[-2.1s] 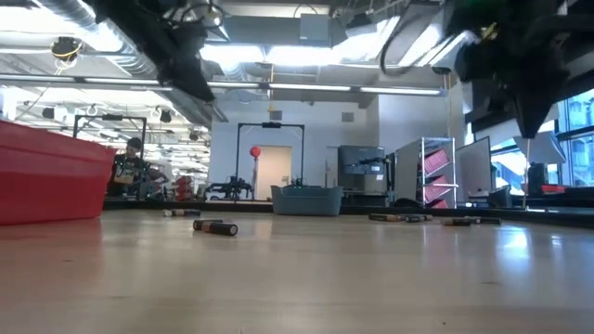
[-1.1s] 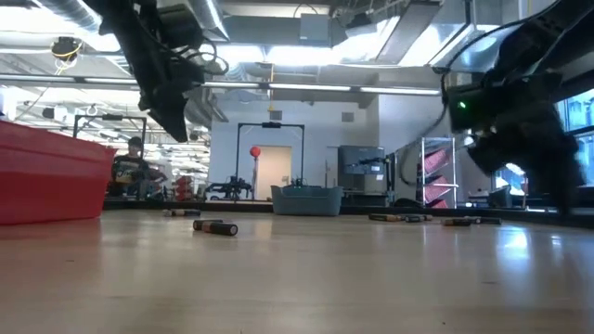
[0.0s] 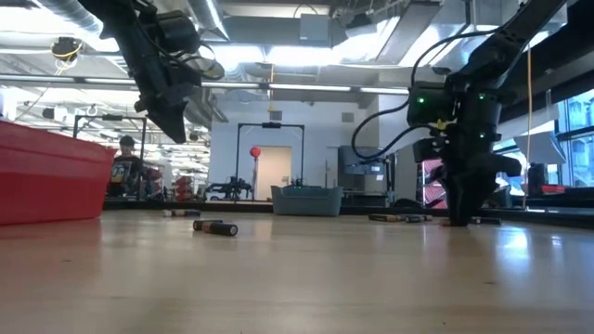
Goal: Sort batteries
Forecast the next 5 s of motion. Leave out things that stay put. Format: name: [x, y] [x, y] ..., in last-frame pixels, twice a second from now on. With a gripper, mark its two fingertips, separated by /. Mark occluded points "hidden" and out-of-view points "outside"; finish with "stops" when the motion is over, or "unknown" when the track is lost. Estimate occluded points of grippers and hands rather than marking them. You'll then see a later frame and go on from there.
black and copper battery: [456, 223] [454, 195] [506, 72] hidden hidden hidden hidden hidden hidden hidden hidden
black and copper battery: [472, 220] [472, 220] [472, 220] [472, 220] [472, 220] [472, 220] [472, 220] [472, 220] [469, 209] [466, 152] [522, 99]
robot's right gripper: [464, 238]/[458, 236] [451, 201]/[451, 201] [534, 74]/[533, 75] outside outside [515, 21]/[514, 39] [455, 169]/[477, 176] [458, 218]/[481, 216] [467, 228]/[475, 227] [454, 196]/[454, 196] outside

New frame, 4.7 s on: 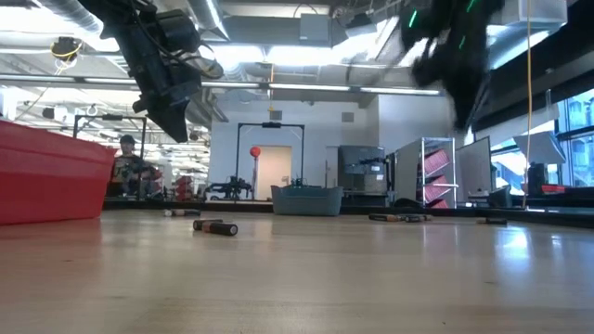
black and copper battery: [465, 129] [560, 80] hidden hidden hidden hidden hidden hidden hidden hidden hidden
black and copper battery: [492, 221] [492, 221] [492, 221] [492, 221] [492, 221] [493, 222] [522, 168] [551, 115] hidden hidden hidden
robot's left gripper: [182, 141]/[185, 141] [193, 136]/[197, 135] stops
robot's right gripper: [462, 131]/[463, 131] outside outside [529, 66]/[531, 80] [488, 188]/[496, 190] [492, 231]/[494, 227] [472, 204]/[472, 204] outside outside outside outside

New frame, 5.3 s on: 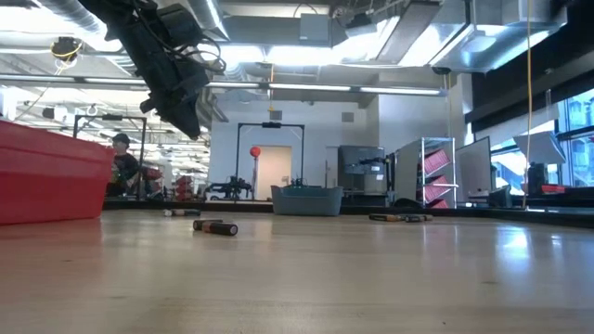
black and copper battery: [415, 219] [415, 219] [417, 219] [431, 195] [531, 87] hidden hidden hidden hidden hidden hidden
robot's right gripper: [558, 11]/[544, 29] [421, 158]/[412, 160] [421, 226]/[413, 221] [437, 220]/[436, 220] [588, 67]/[586, 69] outside outside outside outside [417, 157]/[412, 158] [381, 204]/[379, 202]

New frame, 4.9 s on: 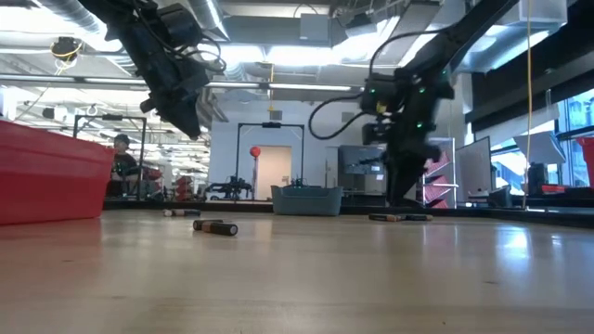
black and copper battery: [383, 218] [383, 218] [381, 218] [363, 218] [336, 220] [309, 221] [265, 224] [236, 224] stops
black and copper battery: [389, 218] [389, 218] [387, 218] [373, 218] [349, 219] [326, 219] [301, 219] [268, 221] [232, 221] [218, 221] [218, 221]
black and copper battery: [402, 217] [402, 217] [402, 217] [401, 217] [400, 217] [398, 217] [399, 203] [458, 63] hidden hidden hidden
robot's right gripper: [391, 203]/[387, 201] [383, 219]/[384, 218] [385, 223]/[386, 223] [384, 223]/[383, 223] [386, 199]/[379, 199] [404, 226]/[391, 225] [387, 205]/[386, 205] [455, 64]/[454, 66] outside outside outside

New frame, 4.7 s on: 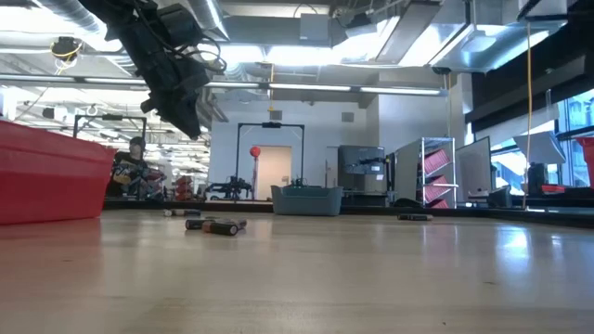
black and copper battery: [218, 221] [218, 221] [218, 221] [218, 221] [218, 221] [218, 221] [218, 221] [218, 221] [218, 221] [220, 216] [291, 73]
robot's left gripper: [194, 136]/[199, 135] [194, 136]/[199, 135] [194, 136]/[199, 135] [204, 130]/[208, 128] [185, 141]/[192, 138] [202, 132]/[208, 128] [207, 128]/[213, 124] [231, 115]/[224, 111] [221, 221]/[201, 224] [215, 225]/[214, 225] [307, 79]/[308, 77]
robot's right gripper: outside outside outside [473, 31]/[479, 39] [415, 89]/[419, 93] [402, 163]/[406, 166] [422, 198]/[420, 200] [395, 178]/[388, 186] [399, 177]/[394, 187] [391, 154]/[393, 169] [339, 13]/[337, 42]

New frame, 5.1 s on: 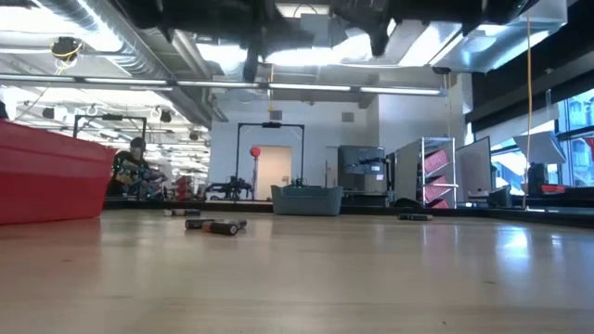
black and copper battery: [309, 38] [309, 24] hidden hidden hidden hidden hidden hidden hidden hidden hidden
black and copper battery: [200, 225] [200, 225] [200, 225] [200, 225] [200, 225] [200, 225] [200, 225] [200, 225] [200, 225] [197, 223] [241, 163]
robot's left gripper: [310, 45]/[311, 44] [306, 24]/[306, 23] [305, 26]/[306, 23] [287, 87]/[294, 73] [283, 94]/[289, 81] [283, 94]/[289, 81] [283, 93]/[290, 80] [283, 86]/[288, 74] [198, 168]/[208, 156] [204, 230]/[207, 232] [211, 210]/[211, 210]
robot's right gripper: outside/[331, 14] outside/[298, 23] [298, 7]/[298, 10] outside outside outside outside outside [449, 16]/[455, 26] [423, 10]/[427, 20] [419, 3]/[423, 14]

